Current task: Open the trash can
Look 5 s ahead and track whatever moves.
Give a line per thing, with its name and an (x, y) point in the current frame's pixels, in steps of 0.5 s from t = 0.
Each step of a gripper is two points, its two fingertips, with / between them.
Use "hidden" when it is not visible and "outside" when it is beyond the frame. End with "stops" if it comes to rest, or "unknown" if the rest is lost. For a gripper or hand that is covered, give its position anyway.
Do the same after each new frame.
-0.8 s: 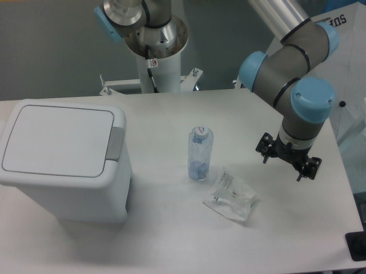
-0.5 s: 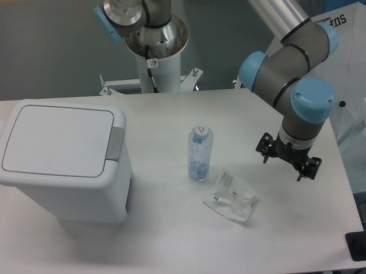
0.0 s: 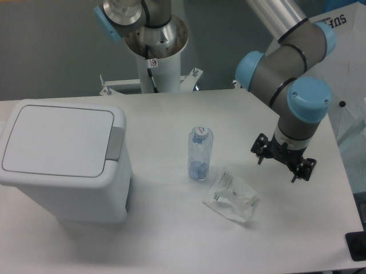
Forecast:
gripper: (294, 179)/(263, 162) (278, 183)/(244, 170) (251, 189)/(216, 178) (215, 182)/(177, 175) (174, 167)/(132, 158) (156, 156)/(114, 145) (158, 156)/(116, 146) (158, 157)/(117, 147) stops

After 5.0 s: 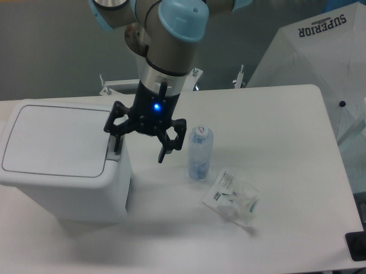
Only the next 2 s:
white trash can lid: (58, 141) (23, 116) (13, 119) (8, 120) (8, 120)
gripper: (158, 160)/(117, 150) (159, 160)/(118, 150) (160, 160)/(118, 149) (198, 161)/(155, 153) (245, 173)/(205, 167)

